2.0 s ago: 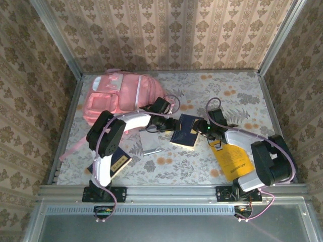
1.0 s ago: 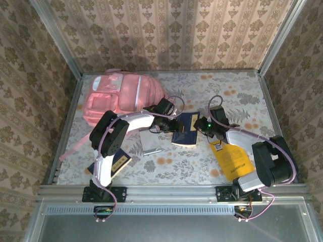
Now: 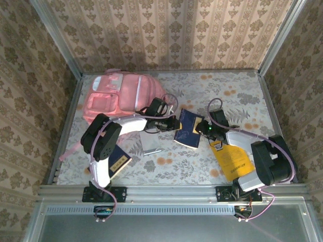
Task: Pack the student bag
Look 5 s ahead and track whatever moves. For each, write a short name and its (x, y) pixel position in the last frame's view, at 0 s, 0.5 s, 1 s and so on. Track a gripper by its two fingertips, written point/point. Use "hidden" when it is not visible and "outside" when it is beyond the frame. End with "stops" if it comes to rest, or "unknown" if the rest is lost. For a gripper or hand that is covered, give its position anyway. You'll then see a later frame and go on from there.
navy book with yellow title label: (189, 129) (181, 111) (176, 109) (172, 111) (168, 108) (163, 91) (160, 79) (156, 77) (160, 79) (179, 86) (187, 98)
robot's left gripper: (180, 128)/(181, 128) (174, 111)/(174, 111) (163, 108)/(163, 108) (163, 110)/(164, 109) (163, 110)/(163, 110) (152, 90)/(152, 89) (151, 82)/(151, 81) (148, 79)/(148, 79) (148, 82)/(148, 82) (140, 88)/(143, 83) (129, 85)/(136, 82)
robot's right gripper: (197, 129)/(200, 131) (187, 111)/(196, 118) (181, 106)/(182, 108) (181, 112)/(181, 112) (180, 115)/(181, 115) (175, 114)/(175, 114) (169, 100)/(172, 103) (165, 88)/(167, 92) (170, 85)/(170, 86) (180, 90)/(181, 91) (197, 105)/(198, 106)

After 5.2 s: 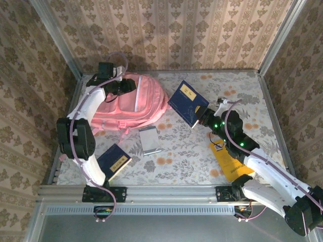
navy book with yellow title label: (188, 104) (188, 106) (187, 108) (184, 107) (180, 105) (177, 103) (167, 97) (163, 98) (162, 98) (163, 102) (160, 107)
pink backpack: (124, 100) (125, 101) (126, 101) (131, 102) (136, 103) (142, 104) (142, 106) (140, 106) (139, 106) (138, 105) (135, 107)
robot's left gripper: (129, 89)/(135, 87) (137, 90)/(141, 89) (140, 92)/(143, 91) (146, 92)/(146, 92) (147, 90)/(147, 90) (142, 81)/(142, 81) (143, 85)/(150, 85) (154, 97)/(165, 101) (160, 99)/(163, 100) (152, 93)/(153, 93) (133, 89)/(134, 89)
robot's right gripper: (197, 107)/(198, 108) (198, 109)/(199, 109) (197, 111)/(198, 111) (197, 111)/(198, 111) (199, 112)/(200, 112) (187, 105)/(188, 105) (173, 95)/(174, 96) (168, 96)/(168, 97) (169, 97)/(169, 98) (172, 101)/(173, 102) (170, 111)/(171, 112)

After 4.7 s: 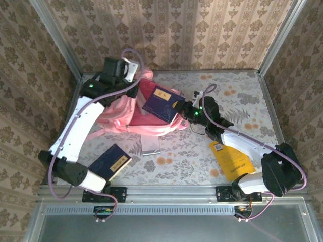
navy book with yellow title label: (164, 104) (157, 108) (145, 106) hidden hidden hidden hidden hidden hidden hidden hidden
yellow book: (233, 159) (233, 159) (233, 159) (233, 159) (233, 159) (233, 159) (229, 156) (225, 153) (219, 150) (209, 148) (200, 146)
robot's left gripper: (136, 85)/(137, 85) (135, 88)/(136, 89) (141, 88)/(141, 88) (148, 88)/(148, 88) (140, 84)/(141, 85) (137, 83)/(138, 83) (141, 85)/(142, 85) (148, 92)/(148, 92) (147, 97)/(154, 95) (157, 103)/(167, 103) (172, 135)/(181, 138)
robot's right gripper: (173, 105)/(174, 106) (167, 108)/(168, 108) (153, 106)/(154, 107) (133, 106)/(137, 109) (138, 104)/(148, 107) (162, 110)/(173, 111) (208, 121)/(217, 125) (226, 145)/(234, 151) (203, 134)/(210, 140) (192, 128)/(199, 134) (207, 126)/(215, 132)

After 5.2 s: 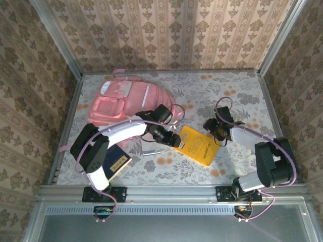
yellow book: (196, 146) (197, 147) (197, 150) (194, 152) (193, 152) (193, 152) (192, 150) (188, 148) (185, 146) stops
robot's left gripper: (170, 143)/(178, 146) (172, 149)/(180, 152) (171, 138)/(181, 139) (169, 131)/(179, 131) (170, 142)/(179, 144) (172, 144)/(181, 145) (179, 135)/(187, 135) (171, 144)/(180, 145) stops
robot's right gripper: (207, 126)/(215, 133) (206, 131)/(214, 138) (201, 140)/(210, 146) (200, 144)/(208, 150) (200, 145)/(208, 151) (199, 145)/(208, 151) (198, 146)/(206, 150) (192, 149)/(199, 152) (191, 148)/(197, 151) (189, 146)/(193, 149) (189, 144)/(192, 146)

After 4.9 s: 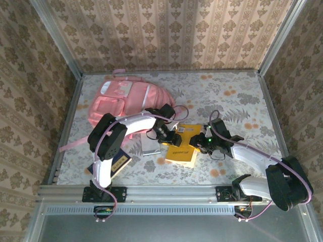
yellow book: (184, 145) (184, 140) (182, 131) (179, 124) (178, 120) (179, 119) (180, 117) (179, 119) (180, 120) (175, 97) (172, 90)
robot's left gripper: (170, 145)/(179, 147) (168, 137)/(177, 139) (159, 125)/(168, 122) (168, 121)/(173, 117) (174, 115)/(175, 114) (175, 112)/(175, 111) (174, 111)/(175, 110) (172, 114)/(173, 114) (172, 114)/(173, 114) (167, 94)/(168, 94) (163, 84)/(163, 84)
robot's right gripper: (189, 144)/(192, 147) (190, 144)/(191, 144) (189, 132)/(190, 133) (187, 126)/(187, 126) (187, 125)/(188, 125) (185, 121)/(193, 126) (187, 117)/(187, 117) (186, 120)/(187, 120) (185, 120)/(188, 121) (190, 111)/(193, 115) (179, 104)/(179, 108)

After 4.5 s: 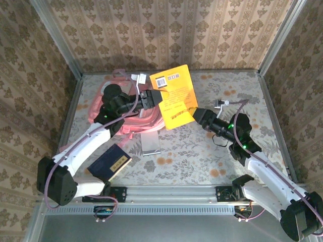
yellow book: (175, 97) (172, 90) (170, 84) (178, 87) (199, 106) (199, 117) (197, 120) (197, 123) (197, 123) (197, 124) (197, 121)
pink backpack: (132, 104) (132, 104) (132, 104) (132, 104) (132, 104) (133, 105) (134, 106) (135, 106) (135, 106) (136, 106) (139, 108)
robot's left gripper: (167, 94)/(168, 94) (163, 84)/(163, 84) (158, 79)/(159, 79) (157, 83)/(159, 81) (143, 89)/(152, 87) (146, 99)/(151, 97) (149, 98)/(152, 97) (149, 100)/(154, 99) (151, 103)/(156, 103) (152, 105)/(155, 104) (157, 101)/(157, 101)
robot's right gripper: (190, 111)/(193, 114) (179, 104)/(179, 108) (182, 92)/(182, 93) (186, 93)/(186, 94) (205, 114)/(207, 115) (206, 123)/(208, 124) (205, 126)/(206, 127) stops

